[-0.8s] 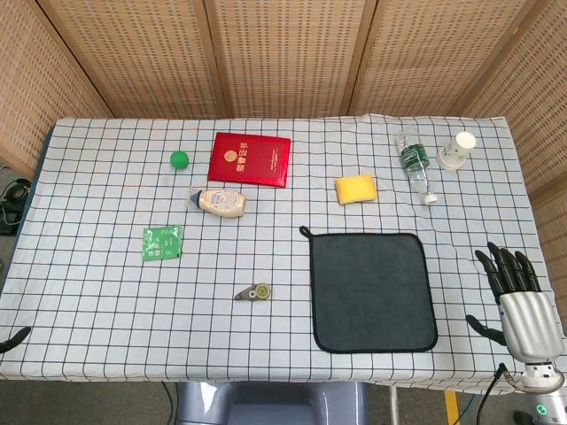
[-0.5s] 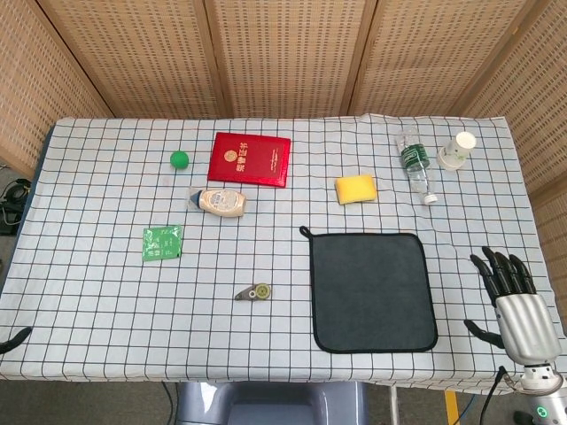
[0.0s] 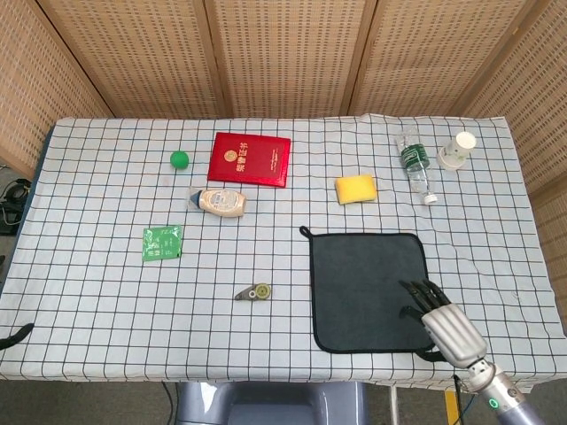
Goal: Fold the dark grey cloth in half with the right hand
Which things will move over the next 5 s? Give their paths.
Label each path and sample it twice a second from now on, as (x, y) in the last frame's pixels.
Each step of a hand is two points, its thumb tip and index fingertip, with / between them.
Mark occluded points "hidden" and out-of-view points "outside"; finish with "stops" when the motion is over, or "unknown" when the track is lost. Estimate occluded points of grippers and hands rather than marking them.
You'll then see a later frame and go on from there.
dark grey and yellow cloth: (372, 292) (372, 292) (372, 292) (372, 292) (372, 292) (371, 288) (369, 279) (369, 270) (369, 264) stops
right robot hand: (416, 352)/(400, 282) (390, 353)/(368, 294) (385, 356)/(361, 301) (384, 352)/(369, 320) (383, 347)/(375, 328) (379, 335)/(374, 322) (372, 305)/(369, 293) (367, 272)/(364, 257) (364, 252)/(362, 236) (365, 244)/(361, 228) (369, 243)/(365, 227)

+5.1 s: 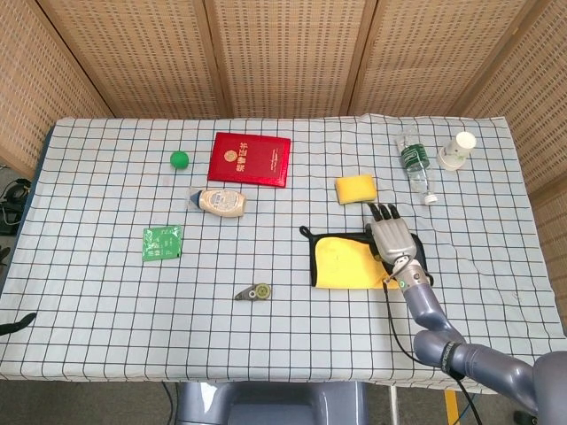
right robot hand: (369, 243)/(366, 227) (370, 241)/(367, 224) (370, 258)/(359, 205) (384, 267)/(377, 206) (401, 294)/(388, 237) (397, 284)/(379, 240) (397, 277)/(387, 256) (403, 264)/(396, 245) (410, 251)/(405, 231) (416, 243)/(412, 217) (417, 248)/(413, 194)

